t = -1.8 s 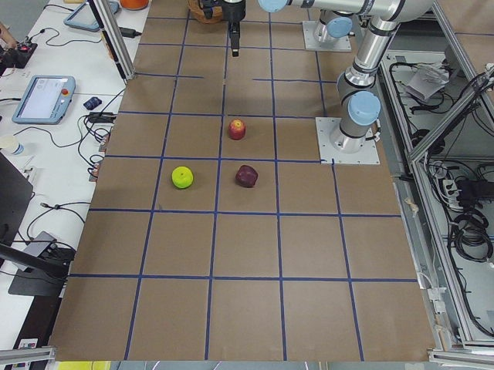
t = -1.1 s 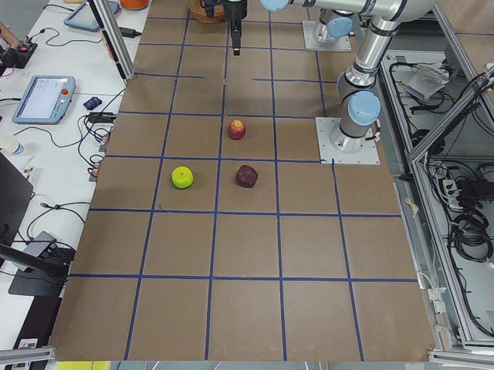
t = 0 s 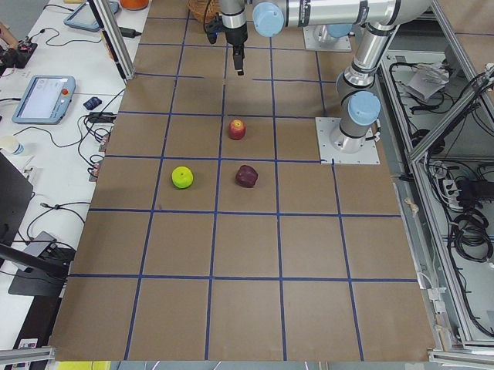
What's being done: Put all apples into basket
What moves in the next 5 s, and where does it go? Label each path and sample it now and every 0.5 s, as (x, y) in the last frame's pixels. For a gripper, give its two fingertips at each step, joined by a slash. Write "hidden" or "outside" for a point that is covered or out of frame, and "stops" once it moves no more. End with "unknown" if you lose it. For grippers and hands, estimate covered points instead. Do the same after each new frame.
red-yellow apple: (237, 129) (237, 129) (237, 129) (237, 129) (237, 129) (236, 128) (235, 125) (230, 107) (223, 84) (218, 70) (218, 73)
robot's left gripper: (242, 74)/(242, 59) (238, 104)/(238, 88) (238, 120)/(239, 104) (237, 126)/(238, 110) (238, 132)/(238, 116) (237, 135)/(237, 120) (232, 125)/(232, 114) (220, 89)/(218, 76) (218, 73)/(215, 61) (222, 77)/(219, 64) (207, 75)/(205, 60)
robot's right gripper: outside outside outside outside outside outside outside outside outside outside (240, 7)/outside

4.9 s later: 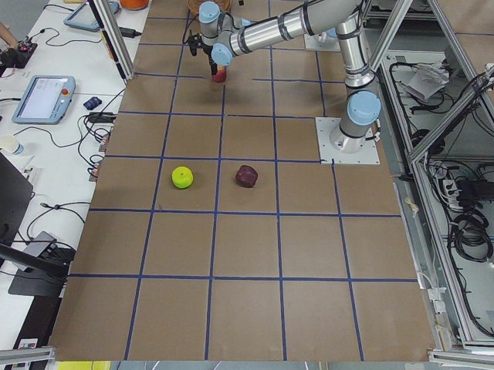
red-yellow apple: (218, 73) (218, 73) (218, 73) (218, 73) (218, 73) (218, 73) (218, 65) (215, 39) (214, 22) hidden hidden
dark red apple: (246, 176) (246, 176) (246, 176) (246, 176) (246, 176) (244, 174) (240, 161) (230, 125) (222, 92) (219, 73) (222, 72)
robot's left gripper: (212, 75)/(209, 59) (204, 104)/(207, 88) (230, 149)/(237, 130) (247, 178)/(255, 158) (248, 182)/(256, 163) (243, 183)/(251, 165) (237, 173)/(242, 158) (229, 131)/(230, 117) (222, 95)/(220, 81) (222, 74)/(219, 62) (224, 77)/(221, 63)
robot's right gripper: (241, 6)/outside (228, 17)/(230, 8) (219, 40)/(223, 30) (217, 58)/(221, 47) (217, 73)/(221, 62) (218, 77)/(222, 66) (219, 78)/(222, 69) (214, 57)/(218, 48) (214, 8)/outside outside outside

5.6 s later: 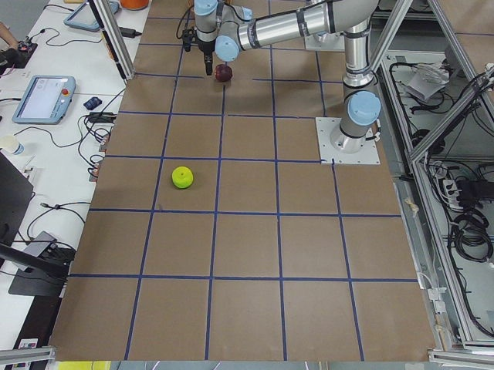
green apple: (182, 177) (182, 177) (182, 177) (182, 177) (182, 177) (182, 177) (182, 177) (182, 177) (182, 177) (183, 168) (186, 139)
robot's left gripper: (210, 74)/(209, 58) (190, 103)/(193, 85) (170, 144)/(177, 126) (175, 167)/(180, 149) (178, 173)/(184, 155) (182, 183)/(188, 164) (181, 182)/(187, 163) (181, 183)/(187, 164) (182, 184)/(188, 165) (181, 179)/(187, 163) (185, 138)/(188, 122)
robot's right gripper: outside outside outside outside (216, 7)/outside (215, 34)/(216, 23) (218, 59)/(220, 47) (219, 72)/(222, 61) (221, 77)/(224, 66) (223, 79)/(225, 69) (222, 64)/(224, 54)

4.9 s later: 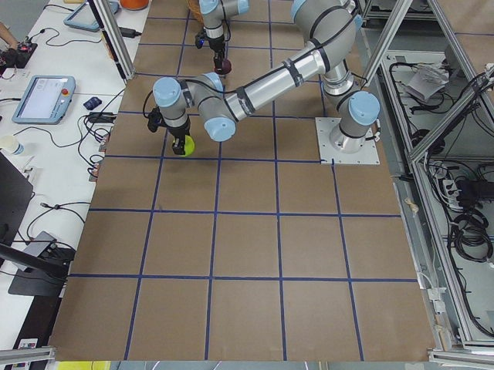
green apple: (184, 146) (195, 113) (206, 81) (214, 68) (218, 70) stops
robot's left gripper: (184, 151)/(188, 134) (190, 98)/(191, 83) (207, 73)/(206, 60) (219, 72)/(218, 61) (212, 65)/(213, 53) (205, 65)/(208, 51) (218, 68)/(220, 53) (231, 59)/(231, 44) (232, 53)/(232, 38) (226, 58)/(225, 41) (225, 62)/(224, 45)
robot's right gripper: (222, 71)/(224, 62) (218, 28)/(222, 19) outside outside outside (214, 0)/outside outside outside (214, 19)/(217, 8) (211, 43)/(218, 34) (211, 61)/(218, 52)

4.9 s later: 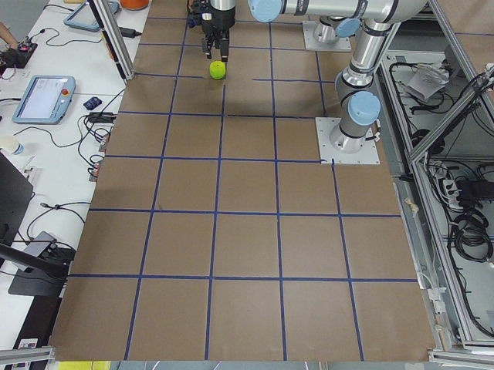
robot's right gripper: (210, 59)/(218, 49) (212, 67)/(219, 58) (214, 76)/(220, 67) (215, 78)/(221, 69) (214, 56)/(219, 47) (214, 12)/(217, 3) outside (213, 3)/outside (213, 6)/outside outside outside

